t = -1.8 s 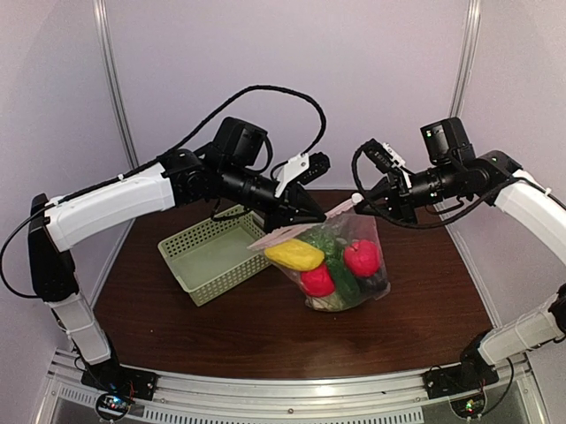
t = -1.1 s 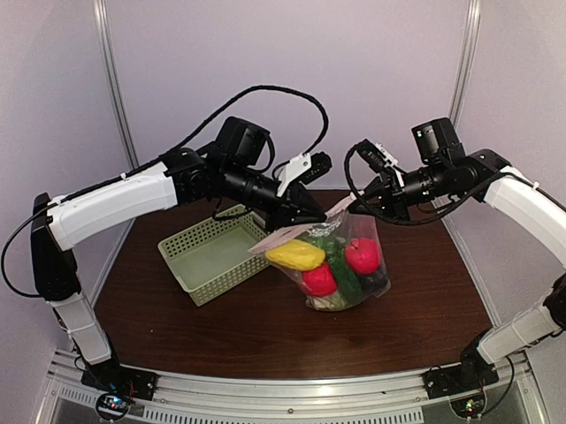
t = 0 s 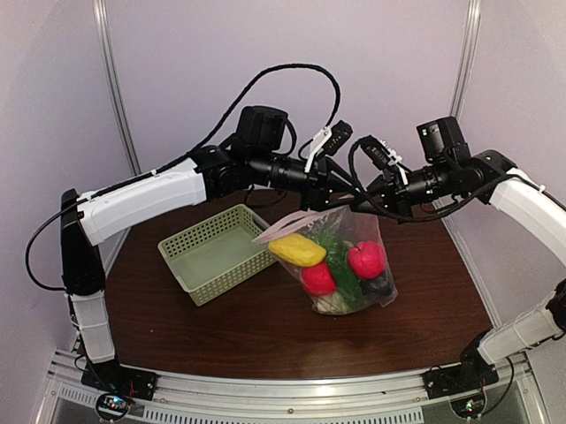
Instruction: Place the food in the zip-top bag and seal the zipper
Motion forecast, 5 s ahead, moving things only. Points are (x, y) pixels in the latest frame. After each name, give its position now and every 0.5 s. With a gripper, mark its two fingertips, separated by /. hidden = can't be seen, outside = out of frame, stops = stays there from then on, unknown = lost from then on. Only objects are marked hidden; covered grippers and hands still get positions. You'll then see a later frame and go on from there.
clear zip-top bag of toy food: (333, 256) (335, 256) (338, 257) (338, 262) (338, 268) (338, 267) (328, 268) (331, 265) (332, 260) stops
robot's left gripper: (359, 189)/(362, 199) (359, 193)/(360, 197) (361, 192)/(362, 193) (338, 211)/(338, 213) (343, 209)/(343, 210) (344, 208)/(345, 209) (326, 209)/(327, 211) (330, 199)/(331, 200) (336, 199)/(337, 200) (337, 195)/(338, 197) (312, 204)/(313, 206)
robot's right gripper: (351, 207)/(351, 206) (352, 207)/(352, 207) (356, 202)/(356, 202) (369, 181)/(370, 179) (352, 203)/(352, 195) (348, 206)/(348, 205) (365, 177)/(365, 176) (351, 201)/(356, 184) (334, 220)/(336, 206) (330, 213)/(330, 212) (352, 177)/(352, 174)

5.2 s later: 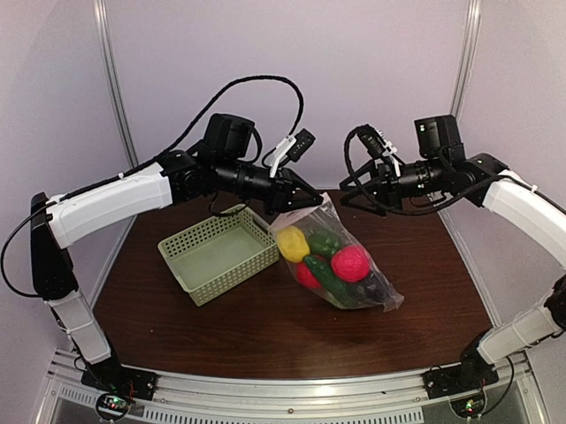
robot's left gripper: (320, 199)/(321, 200) (327, 202)/(328, 203) (327, 203)/(328, 204) (327, 206)/(328, 208) (327, 208)/(327, 209) (326, 208)/(327, 209) (324, 210)/(325, 211) (317, 201)/(319, 202) (320, 197)/(322, 198) (333, 195)/(335, 196) (334, 197)/(335, 199)
robot's right gripper: (342, 201)/(342, 187) (332, 204)/(333, 198) (331, 205)/(331, 200) (331, 205)/(331, 203) (328, 206)/(328, 202) (329, 205)/(329, 205) (327, 208)/(327, 208) (335, 191)/(335, 191) (336, 192)/(343, 183) (337, 200)/(341, 191) (345, 200)/(344, 193)

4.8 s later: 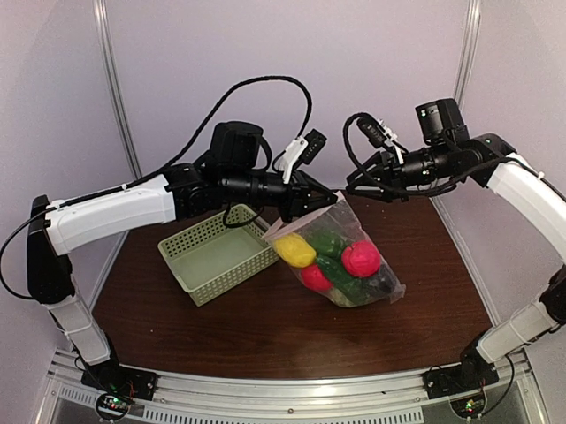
clear zip-top bag of toy food: (335, 255) (335, 255) (334, 254) (333, 259) (333, 267) (335, 267) (336, 264) (335, 267) (326, 281) (334, 278) (332, 272)
robot's left gripper: (334, 197)/(335, 199) (334, 198)/(335, 200) (333, 196)/(334, 197) (313, 212)/(314, 214) (328, 208)/(329, 210) (331, 211)/(332, 213) (331, 210)/(331, 211) (327, 211)/(328, 213) (304, 236)/(305, 238) (316, 216)/(317, 218) (323, 213)/(323, 215)
robot's right gripper: (348, 190)/(349, 182) (339, 207)/(339, 203) (339, 199)/(340, 199) (358, 165)/(363, 157) (338, 213)/(339, 200) (335, 217)/(335, 217) (337, 212)/(337, 212) (336, 211)/(336, 211) (344, 195)/(344, 195) (337, 212)/(337, 197) (329, 214)/(329, 205)

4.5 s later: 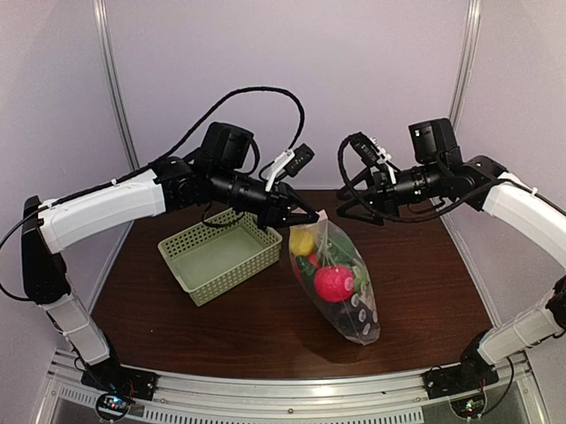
clear zip-top bag of toy food: (334, 278) (332, 272) (333, 267) (336, 263) (336, 263) (332, 267) (327, 267) (329, 267) (328, 273) (320, 289) (325, 286)
robot's left gripper: (316, 216)/(317, 218) (323, 213)/(323, 215) (322, 214)/(323, 216) (315, 205)/(318, 207) (306, 200)/(317, 204) (303, 182)/(311, 209) (326, 205)/(326, 223) (330, 214)/(331, 222) (330, 216)/(330, 218) (311, 248)/(312, 250) (318, 231)/(318, 233)
robot's right gripper: (337, 212)/(337, 197) (329, 214)/(329, 205) (325, 212)/(325, 211) (329, 198)/(329, 197) (346, 190)/(346, 189) (333, 204)/(333, 204) (332, 209)/(332, 208) (332, 209)/(332, 209) (333, 206)/(333, 206) (351, 177)/(351, 177) (335, 213)/(338, 196)

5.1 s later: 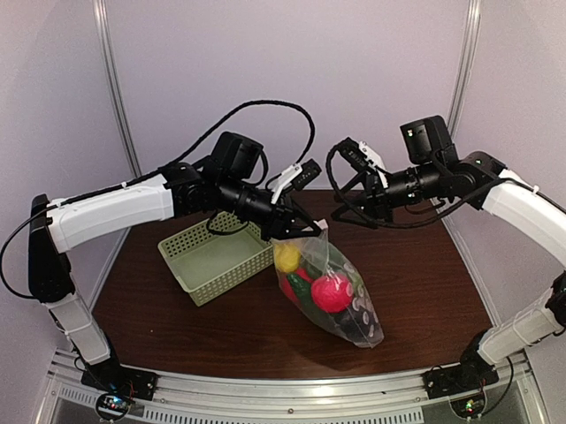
clear zip-top bag of toy food: (325, 285) (326, 285) (326, 283) (324, 275) (324, 276) (320, 273) (318, 282) (313, 294) (310, 300) (307, 304) (314, 290)
robot's left gripper: (319, 231)/(319, 232) (320, 231)/(321, 233) (317, 229)/(318, 231) (305, 220)/(307, 221) (318, 223)/(319, 224) (321, 225)/(322, 227) (320, 233)/(320, 235) (310, 259)/(309, 262) (281, 272)/(281, 274) (299, 254)/(299, 256) (326, 216)/(327, 218)
robot's right gripper: (332, 216)/(335, 199) (322, 225)/(323, 217) (319, 224)/(319, 224) (362, 158)/(362, 158) (332, 211)/(336, 196) (330, 225)/(327, 216) (323, 231)/(323, 231) (312, 261)/(312, 261) (340, 246)/(340, 246) (340, 211)/(334, 206) (348, 199)/(347, 188)

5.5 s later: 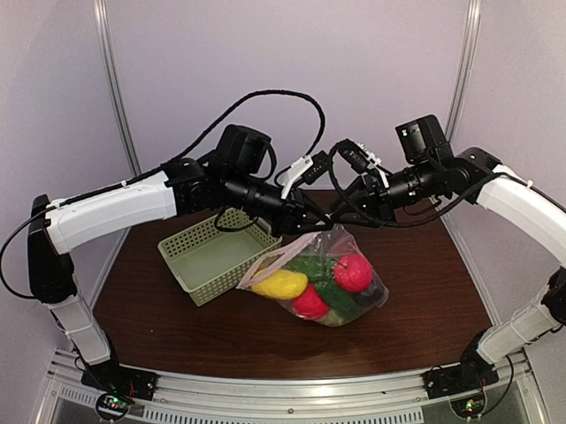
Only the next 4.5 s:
clear zip-top bag of toy food: (320, 276) (319, 278) (316, 277) (313, 283) (316, 270) (316, 273) (314, 276) (310, 287) (315, 272) (314, 274)
robot's left gripper: (330, 224)/(331, 226) (328, 225)/(329, 227) (320, 221)/(322, 222) (315, 236)/(316, 238) (326, 218)/(327, 220) (322, 227)/(322, 229) (323, 208)/(324, 210) (306, 239)/(308, 241) (328, 215)/(329, 217) (332, 224)/(333, 226)
robot's right gripper: (332, 219)/(332, 209) (329, 218)/(329, 218) (332, 205)/(332, 205) (362, 188)/(372, 173) (339, 223)/(337, 209) (325, 224)/(324, 222) (332, 200)/(332, 200) (345, 181)/(349, 173) (345, 222)/(343, 208) (332, 216)/(332, 214)

